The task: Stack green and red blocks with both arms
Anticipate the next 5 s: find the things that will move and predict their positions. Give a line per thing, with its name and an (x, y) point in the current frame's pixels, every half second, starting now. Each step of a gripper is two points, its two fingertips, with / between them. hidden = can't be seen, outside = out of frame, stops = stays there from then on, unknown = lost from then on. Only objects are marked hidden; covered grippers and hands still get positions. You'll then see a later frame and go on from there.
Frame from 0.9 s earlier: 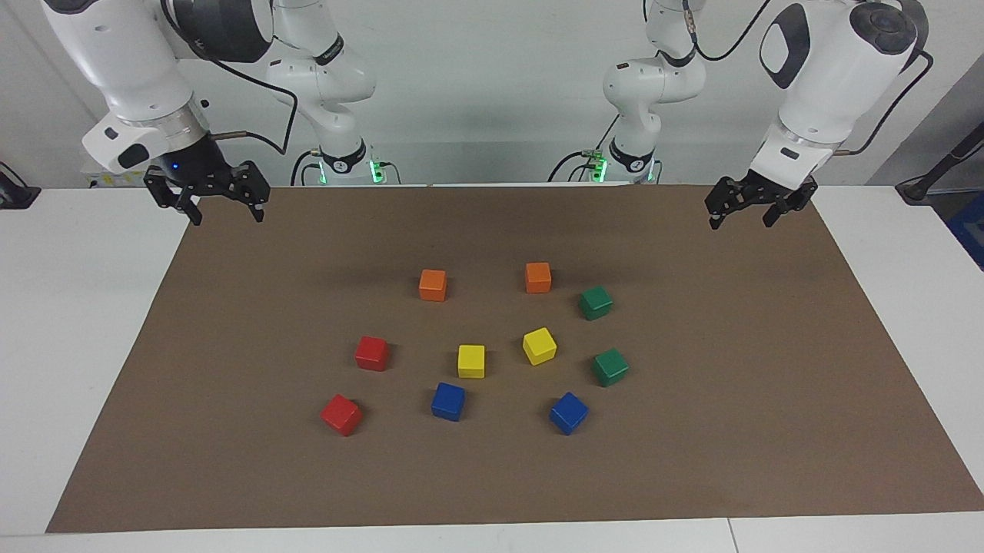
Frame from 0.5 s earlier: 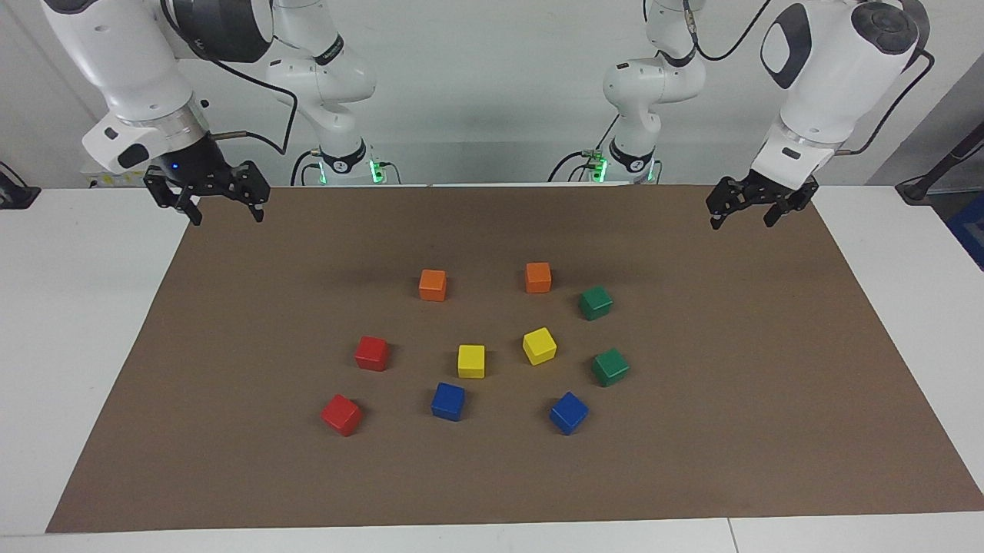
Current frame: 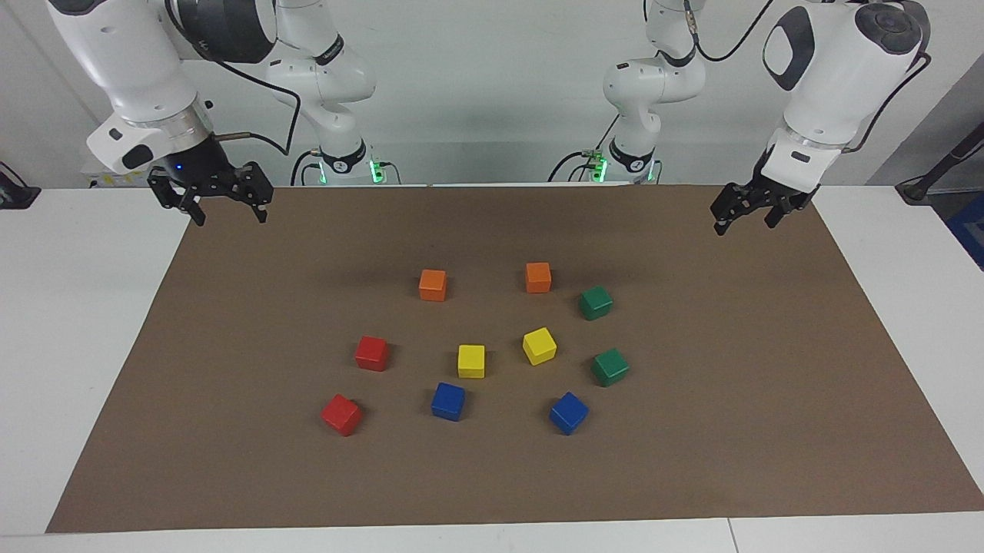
red block: (372, 353) (372, 353) (372, 353) (372, 353) (372, 353) (370, 353) (358, 353) (308, 355) (272, 362) stops
green block: (595, 303) (595, 303) (595, 303) (595, 303) (600, 302) (624, 306) (699, 331) (729, 341) stops
robot's left gripper: (722, 232)/(769, 224) (655, 282)/(696, 270) (604, 308)/(639, 293) (577, 323)/(609, 307) (583, 311)/(602, 302) (693, 321)/(715, 316) (713, 346)/(735, 343) (713, 349)/(745, 346) (691, 359)/(729, 347) (602, 378)/(638, 360) (591, 380)/(626, 363)
robot's right gripper: (204, 221)/(261, 219) (290, 272)/(339, 278) (333, 319)/(375, 330) (343, 336)/(384, 348) (347, 346)/(386, 357) (356, 347)/(390, 356) (359, 350)/(382, 356) (288, 350)/(314, 352) (262, 361)/(287, 362) (252, 362)/(292, 364) (287, 356)/(335, 362)

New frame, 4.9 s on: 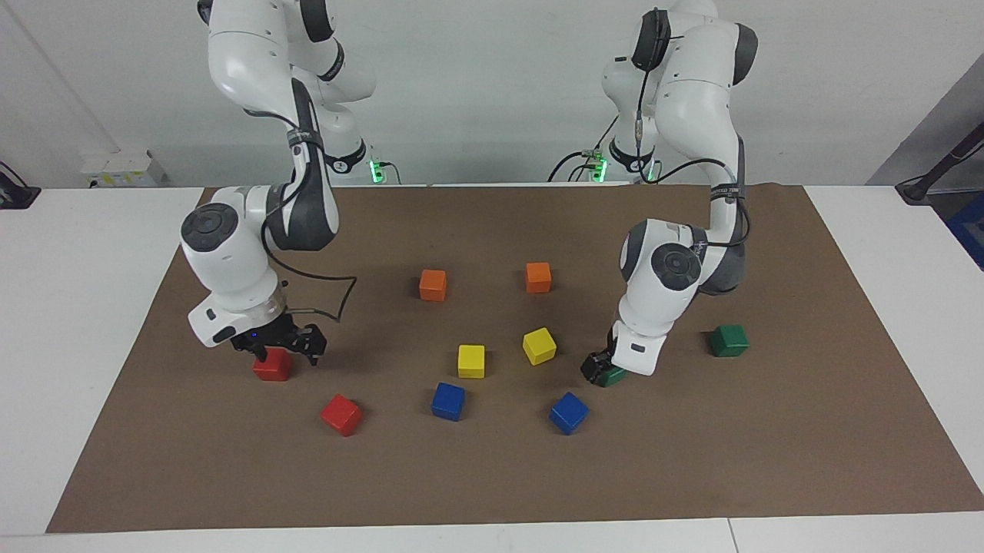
green block: (610, 366) (610, 366) (653, 348) (723, 323) (747, 318) (742, 325) stops
robot's left gripper: (595, 381)/(630, 364) (594, 379)/(622, 364) (625, 361)/(645, 348) (727, 315)/(751, 309) (729, 321)/(752, 318) (727, 328)/(751, 327) (725, 331)/(750, 329) (717, 329)/(759, 326) (722, 326)/(764, 323) (717, 331)/(758, 328) (717, 334)/(755, 331)
robot's right gripper: (267, 358)/(314, 361) (299, 372)/(344, 384) (303, 391)/(345, 408) (315, 412)/(356, 430) (322, 425)/(352, 440) (338, 430)/(344, 433) (340, 431)/(344, 433) (319, 428)/(335, 433) (290, 394)/(340, 403) (337, 356)/(391, 357) (339, 345)/(393, 346)

